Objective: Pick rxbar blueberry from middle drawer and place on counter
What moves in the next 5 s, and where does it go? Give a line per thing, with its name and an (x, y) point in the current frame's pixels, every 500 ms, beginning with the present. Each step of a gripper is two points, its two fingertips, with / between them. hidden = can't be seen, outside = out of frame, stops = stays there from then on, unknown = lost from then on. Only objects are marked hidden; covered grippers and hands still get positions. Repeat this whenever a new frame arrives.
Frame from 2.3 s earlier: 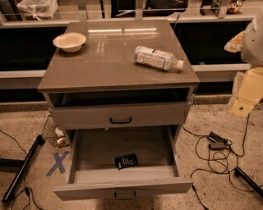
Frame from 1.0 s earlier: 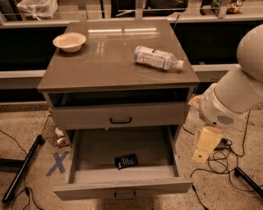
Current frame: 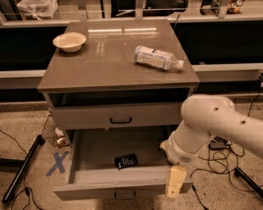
robot gripper: (171, 198)/(161, 146) (162, 194)/(154, 143) (152, 185)/(146, 139) (146, 180)/(141, 137) (145, 178)/(139, 137) (145, 175)/(145, 134) (143, 174)/(147, 134) (136, 172)/(142, 134) (132, 171)/(140, 134) (131, 170)/(139, 134) (130, 171)/(137, 134)

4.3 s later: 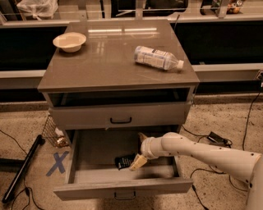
robot gripper: (131, 170)/(139, 133) (130, 171)/(137, 134) (130, 172)/(135, 135) (128, 174)/(132, 136) (127, 174)/(130, 138) (126, 173)/(128, 140) (125, 173)/(126, 143) (125, 171)/(125, 147) (125, 170)/(124, 152) (125, 168)/(124, 155) (127, 165)/(126, 153)

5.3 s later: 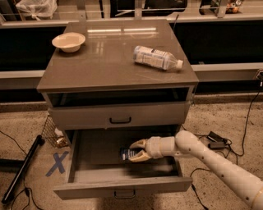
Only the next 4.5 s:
blue snack bar: (131, 153) (135, 144) (135, 133) (142, 113) (142, 97) (138, 85) (135, 72) (127, 71) (119, 71) (120, 70)
robot gripper: (129, 159)/(130, 147) (133, 151)/(133, 137) (134, 140)/(133, 125) (141, 119)/(140, 104) (140, 103)/(140, 89) (136, 89)/(138, 76) (131, 75)/(135, 64) (123, 75)/(127, 64) (115, 74)/(119, 64) (115, 72)/(120, 62)

